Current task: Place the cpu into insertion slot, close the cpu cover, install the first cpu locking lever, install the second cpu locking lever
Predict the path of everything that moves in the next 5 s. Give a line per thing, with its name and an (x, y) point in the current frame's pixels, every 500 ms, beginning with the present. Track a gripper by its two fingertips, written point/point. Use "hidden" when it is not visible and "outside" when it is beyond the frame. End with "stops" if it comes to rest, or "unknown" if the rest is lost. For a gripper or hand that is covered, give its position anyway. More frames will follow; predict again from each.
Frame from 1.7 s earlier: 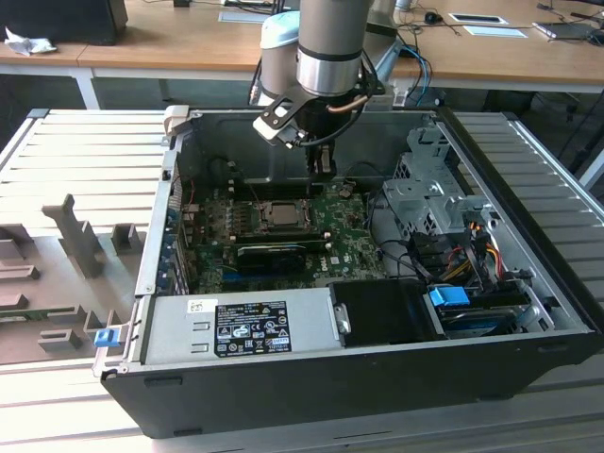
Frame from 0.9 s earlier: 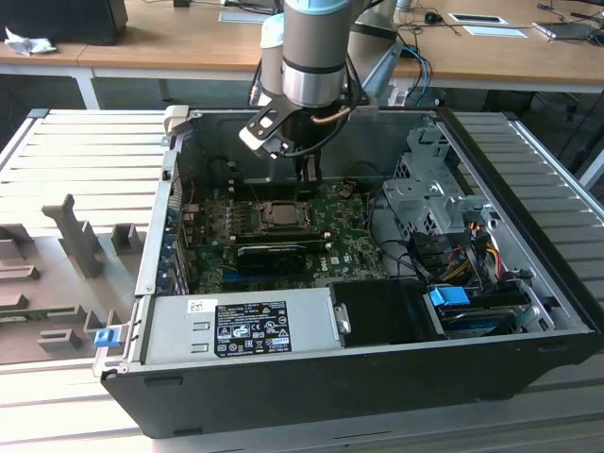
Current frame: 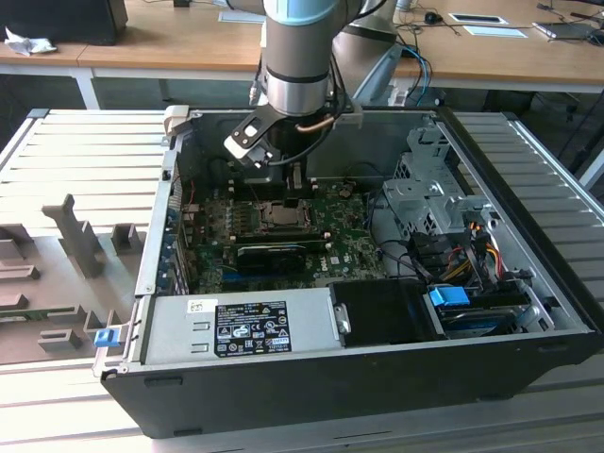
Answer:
gripper: (296, 214)/(296, 214) (283, 220)/(283, 220) (277, 224)/(277, 223) (277, 224)/(277, 224) (277, 222)/(277, 222) (283, 222)/(282, 221) (285, 221)/(285, 221) stops

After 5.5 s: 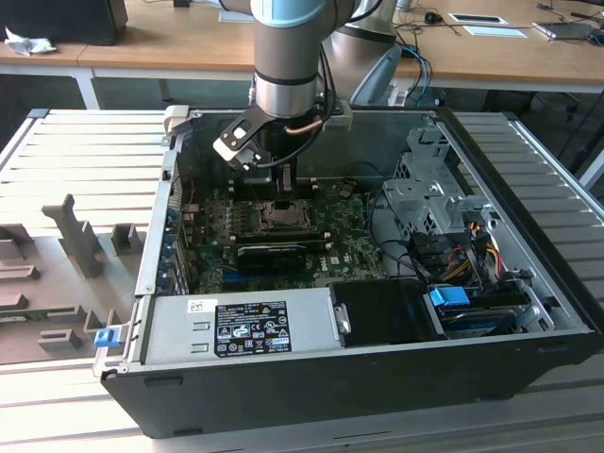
gripper: (286, 216)/(286, 216) (286, 216)/(286, 216) (286, 215)/(286, 215) (286, 215)/(286, 215) (286, 214)/(286, 214) (286, 213)/(286, 213) (286, 211)/(286, 211) (286, 209)/(286, 209) (286, 208)/(286, 207) (286, 205)/(286, 205) (286, 201)/(286, 200)

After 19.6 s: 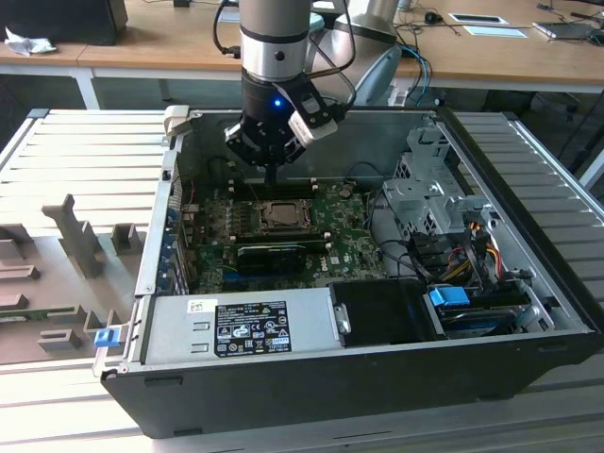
gripper: (272, 192)/(272, 192) (266, 193)/(265, 193) (262, 193)/(261, 193) (259, 194)/(259, 194) (259, 194)/(258, 194) (258, 194)/(258, 194) (256, 194)/(255, 194) (249, 196)/(249, 196) (241, 197)/(241, 197) (239, 197)/(239, 197) (239, 193)/(238, 193)

